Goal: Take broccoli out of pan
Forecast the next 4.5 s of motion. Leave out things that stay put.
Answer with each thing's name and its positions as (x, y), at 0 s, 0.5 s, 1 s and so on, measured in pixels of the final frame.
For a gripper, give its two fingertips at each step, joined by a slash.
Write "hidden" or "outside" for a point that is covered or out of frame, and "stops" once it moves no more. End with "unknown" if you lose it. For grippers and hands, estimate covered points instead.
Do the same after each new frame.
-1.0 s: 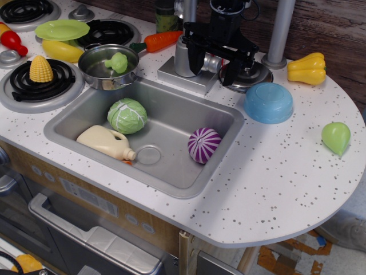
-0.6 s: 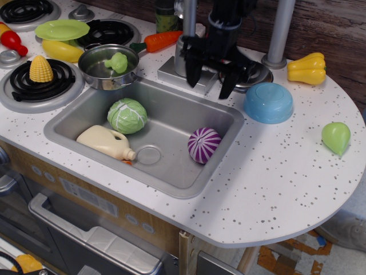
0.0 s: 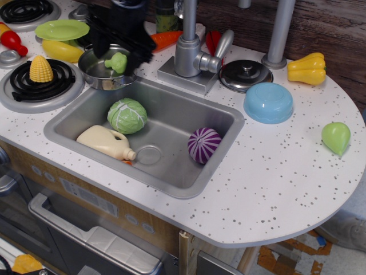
green toy broccoli: (117, 62) (117, 62) (117, 62) (117, 62) (119, 62) (110, 49) (113, 39) (152, 78) (164, 101) (162, 121)
black robot gripper: (99, 57)/(129, 75) (93, 52)/(117, 69) (94, 50)/(115, 65) (103, 57)/(121, 72) (108, 64)/(123, 74) (96, 54)/(114, 65) (96, 45)/(122, 56) (134, 84)/(163, 94) (146, 110)/(177, 117) (145, 129)/(176, 136)

